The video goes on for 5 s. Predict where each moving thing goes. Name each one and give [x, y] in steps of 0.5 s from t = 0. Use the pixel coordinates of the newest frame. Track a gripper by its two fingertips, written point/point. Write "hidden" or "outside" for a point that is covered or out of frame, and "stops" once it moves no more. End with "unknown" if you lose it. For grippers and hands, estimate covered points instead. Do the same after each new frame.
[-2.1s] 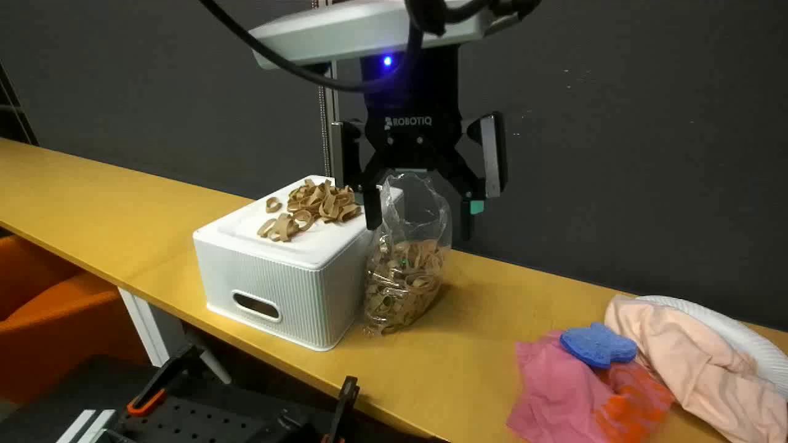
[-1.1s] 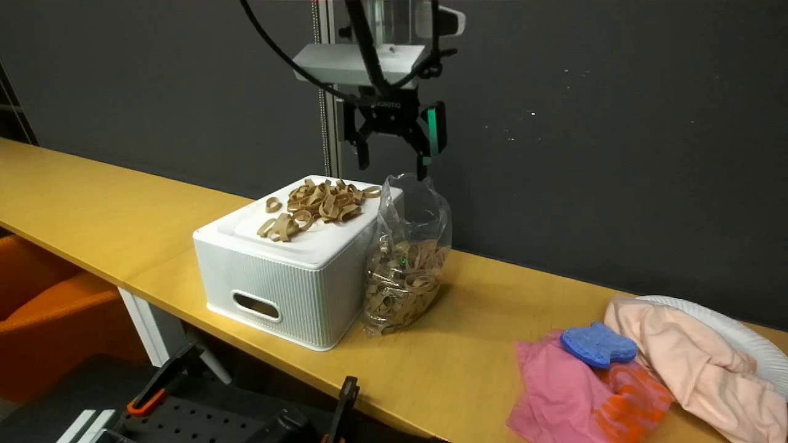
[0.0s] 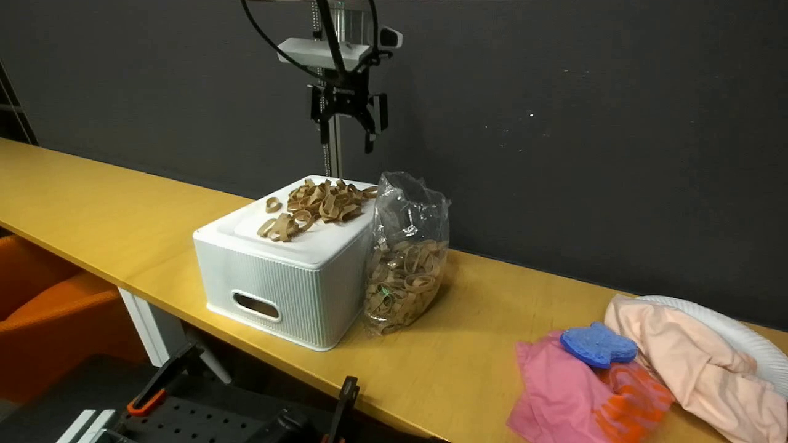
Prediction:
large bunch of tan rubber bands: [329, 198] [329, 198] [328, 199] [327, 200] [327, 201] [334, 198] [347, 182] [367, 149] [393, 132] [418, 134] [406, 174]
gripper: [368, 152]/[328, 145] [359, 179]/[321, 171] [345, 195]/[308, 187] [342, 203]/[305, 196] [333, 213]/[314, 209] [336, 208]/[332, 207] [353, 183]/[350, 183] [373, 152]/[370, 151] [403, 117]/[399, 117] [427, 136]/[423, 135] [414, 178]/[410, 178]

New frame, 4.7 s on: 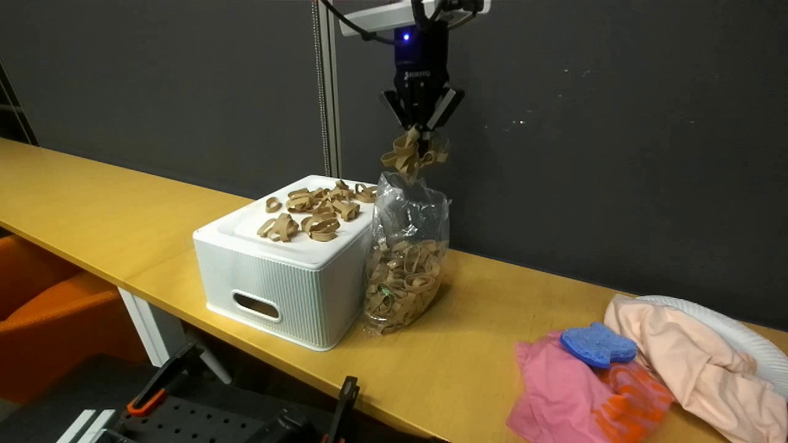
large bunch of tan rubber bands: [415, 154] [401, 188] [412, 183] [416, 183] [419, 185] [414, 194] [409, 204] [404, 210] [400, 208] stops
gripper: [423, 156]/[419, 156] [409, 193]/[405, 193] [420, 183]/[416, 183] [422, 167]/[418, 167] [430, 186]/[426, 186] [439, 205]/[435, 204] [428, 214]/[424, 213] [406, 208]/[402, 208] [383, 203]/[379, 202] [399, 211]/[395, 210] [434, 222]/[430, 221]

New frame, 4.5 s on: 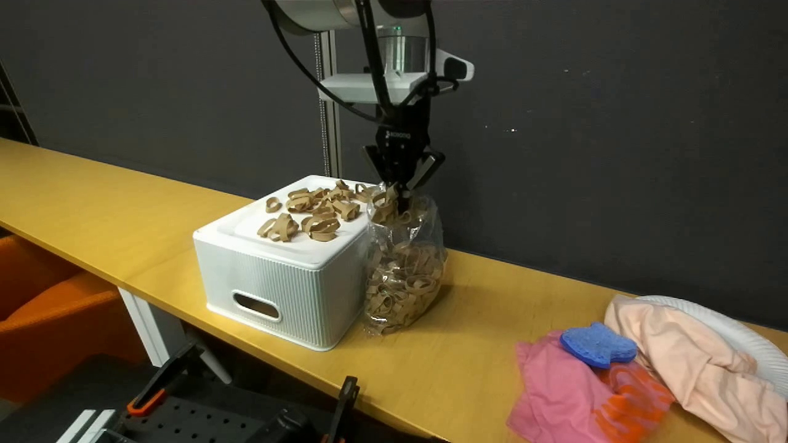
large bunch of tan rubber bands: [396, 206] [399, 206] [401, 206] [399, 205] [397, 222] [398, 239] [400, 231] [401, 234] stops
gripper: [402, 212]/[398, 211] [435, 223]/[431, 221] [430, 221]/[427, 220] [406, 202]/[403, 201] [403, 224]/[400, 223] [408, 243]/[405, 242] [424, 231]/[399, 222] [437, 214]/[395, 200] [421, 214]/[374, 199] [411, 208]/[358, 197] [397, 202]/[349, 195]

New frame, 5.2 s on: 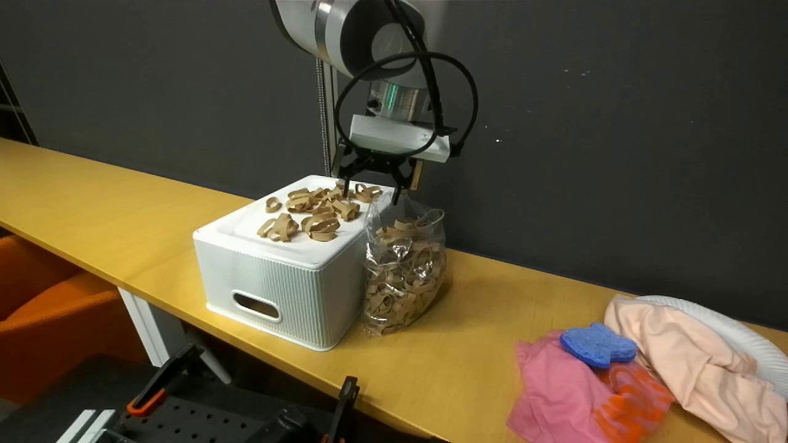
gripper: [392, 203]/[347, 196] [387, 202]/[341, 192] [404, 208]/[356, 196] [397, 218]/[351, 205] [380, 219]/[358, 213] [369, 212]/[369, 212] [375, 193]/[375, 193] [374, 192]/[373, 192] [394, 194]/[368, 187] [449, 171]/[395, 164] [429, 175]/[379, 170]

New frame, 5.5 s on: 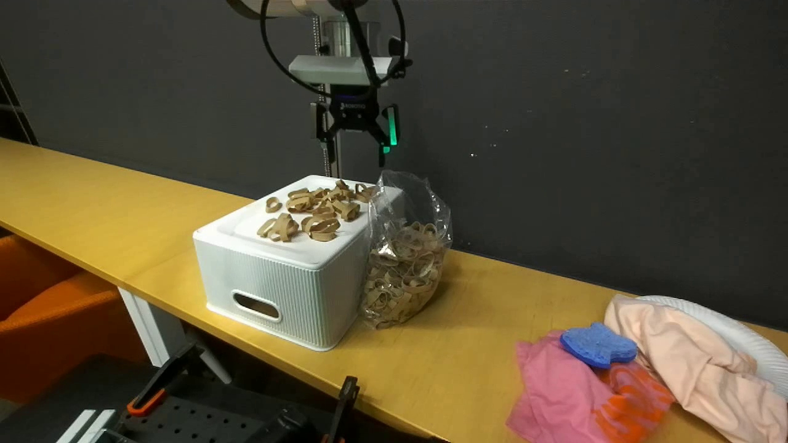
small bunch of tan rubber bands: [340, 190] [340, 190] [340, 190] [338, 191] [335, 192] [336, 178] [351, 150] [373, 145] [395, 171] [404, 188] [404, 195]
gripper: [381, 166]/[335, 163] [361, 185]/[319, 183] [359, 199]/[319, 196] [351, 204]/[327, 202] [338, 202]/[336, 201] [340, 177]/[338, 177] [359, 147]/[357, 146] [381, 141]/[378, 141] [401, 173]/[399, 173] [410, 189]/[408, 189] [411, 200]/[409, 200]

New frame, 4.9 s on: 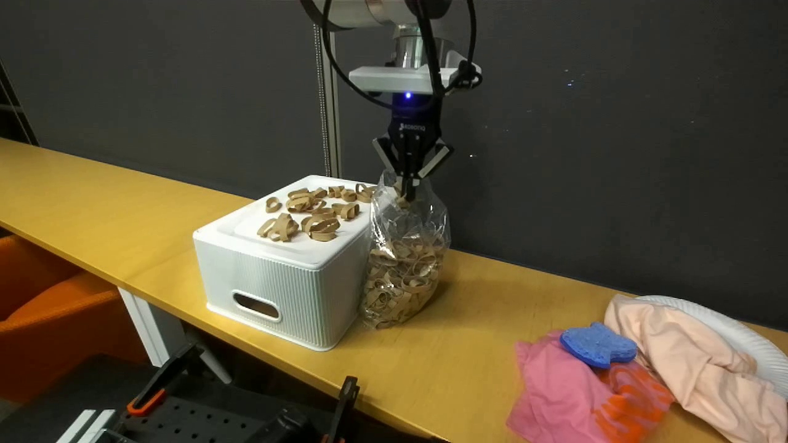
small bunch of tan rubber bands: [404, 196] [405, 195] [404, 204] [404, 234] [404, 244] stops
loose tan rubber bands: [346, 210] [346, 210] [346, 210] [346, 210] [346, 210] [346, 210] [346, 210] [345, 211] [341, 212] [335, 212] [330, 213]
gripper: [410, 200]/[408, 200] [414, 198]/[412, 198] [413, 201]/[397, 199] [429, 173]/[387, 168] [390, 149]/[342, 145] [356, 169]/[311, 165] [361, 205]/[318, 200] [363, 211]/[322, 207] [358, 210]/[317, 206] [347, 209]/[307, 202] [338, 210]/[298, 202]

